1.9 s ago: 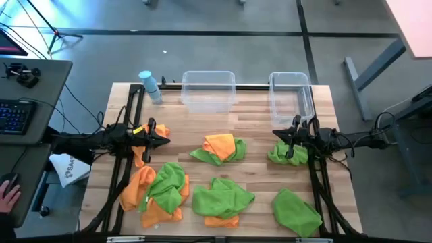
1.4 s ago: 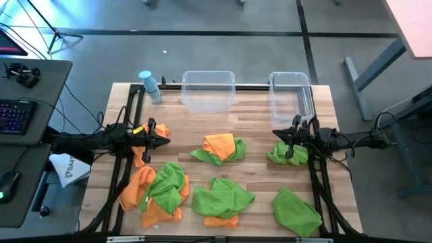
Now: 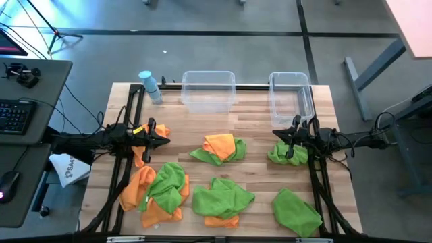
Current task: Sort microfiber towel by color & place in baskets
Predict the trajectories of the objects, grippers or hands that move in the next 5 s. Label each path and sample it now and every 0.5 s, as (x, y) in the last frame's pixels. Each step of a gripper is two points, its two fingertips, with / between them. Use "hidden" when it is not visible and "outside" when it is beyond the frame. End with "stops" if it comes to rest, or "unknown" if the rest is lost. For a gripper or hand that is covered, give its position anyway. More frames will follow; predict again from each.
orange microfiber towel: (219, 146) (219, 146) (219, 146) (219, 146) (219, 146) (219, 146) (219, 146) (219, 146) (219, 146) (219, 146) (219, 136)
robot's right gripper: (272, 132)/(272, 132) (272, 132)/(272, 132) (272, 134)/(272, 134) (272, 136)/(272, 136) (275, 122)/(275, 122) (256, 124)/(256, 124) (239, 135)/(239, 134) (228, 139)/(228, 132) (223, 146)/(222, 139) (223, 146)/(223, 146) (223, 138)/(223, 138)

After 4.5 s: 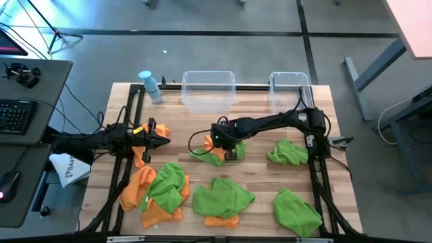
orange microfiber towel: (219, 146) (219, 136) (223, 127) (252, 104) (279, 92) (288, 96) (286, 105) stops
robot's right gripper: (223, 146)/(223, 146) (223, 138)/(223, 138) (229, 121)/(229, 121) (263, 97)/(263, 97) (302, 80)/(302, 80) (293, 97)/(293, 97) (291, 102)/(294, 100) (295, 92)/(301, 90) (284, 101)/(286, 101) (269, 124)/(269, 124) (270, 137)/(270, 137)

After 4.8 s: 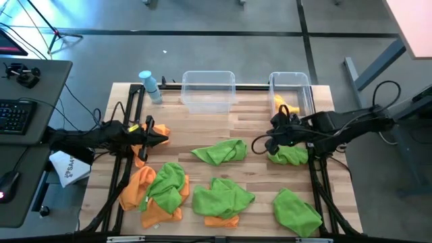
green microfiber towel: (165, 187) (165, 187) (165, 187) (165, 187) (165, 187) (165, 188) (165, 189) (166, 184) (171, 158) (178, 125) (190, 74)
robot's left gripper: (169, 139)/(169, 139) (182, 136)/(182, 136) (181, 138)/(181, 138) (170, 154)/(170, 154) (168, 169)/(170, 170) (169, 177)/(174, 179) (170, 182)/(170, 182) (171, 168)/(171, 168) (169, 146)/(169, 146) (171, 100)/(171, 100) (176, 43)/(176, 43)
robot's right gripper: (268, 133)/(268, 133) (273, 147)/(273, 147) (277, 149)/(277, 149) (278, 149)/(278, 149) (278, 152)/(278, 152) (279, 153)/(279, 153) (278, 153)/(278, 153) (278, 151)/(278, 151) (274, 144)/(274, 144) (272, 139)/(272, 139) (272, 136)/(272, 136)

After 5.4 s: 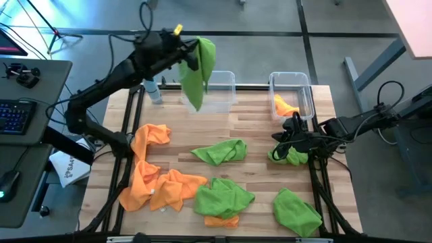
green microfiber towel: (198, 71) (207, 83) (209, 94) (211, 97) stops
robot's left gripper: (198, 40)/(198, 40) (207, 64)/(207, 64) (214, 83)/(214, 83) (213, 88)/(215, 88) (211, 85)/(215, 86) (210, 99)/(210, 99) (202, 129)/(202, 129) (184, 141)/(184, 141) (182, 148)/(182, 148) stops
robot's right gripper: (272, 136)/(272, 136) (272, 136)/(272, 136) (272, 136)/(272, 136) (272, 136)/(272, 136) (272, 136)/(272, 136) (272, 134)/(272, 134) (272, 134)/(272, 134) (272, 135)/(272, 135) (268, 145)/(268, 145) (281, 151)/(282, 150) (281, 159)/(283, 153)

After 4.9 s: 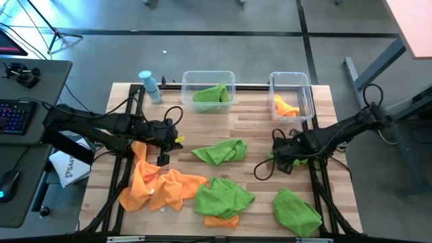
green microfiber towel: (288, 153) (288, 153) (281, 150) (263, 141) (246, 123) (229, 105) (215, 91) (211, 94) stops
robot's left gripper: (182, 147)/(182, 147) (182, 147)/(182, 147) (183, 146)/(183, 146) (180, 143)/(180, 143) (179, 140)/(179, 140) (179, 140)/(179, 140) (179, 139)/(179, 139) (179, 139)/(179, 139) (179, 135)/(179, 135) (180, 134)/(180, 134) (182, 130)/(183, 132)
robot's right gripper: (281, 157)/(283, 151) (282, 164)/(283, 158) (280, 160)/(281, 160) (258, 139)/(258, 138) (234, 93)/(234, 93) (213, 82)/(213, 82) (215, 90)/(216, 88) (219, 90)/(222, 83) (238, 90)/(238, 90) (254, 118)/(254, 118) (259, 140)/(259, 140)

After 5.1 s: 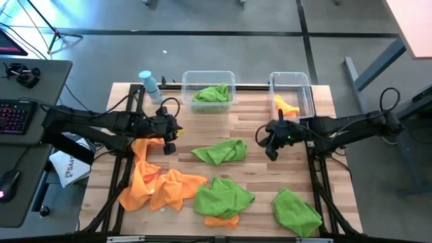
orange microfiber towel: (149, 141) (149, 141) (149, 141) (149, 141) (149, 141) (149, 141) (149, 141) (149, 141) (164, 129) (193, 111) (213, 101)
robot's left gripper: (183, 128)/(183, 131) (166, 126)/(167, 129) (158, 132)/(159, 135) (160, 136)/(160, 136) (162, 130)/(162, 130) (148, 131)/(150, 134) (142, 129)/(147, 131) (143, 131)/(147, 133) (158, 123)/(158, 123) (182, 89)/(182, 89) (233, 74)/(233, 74)

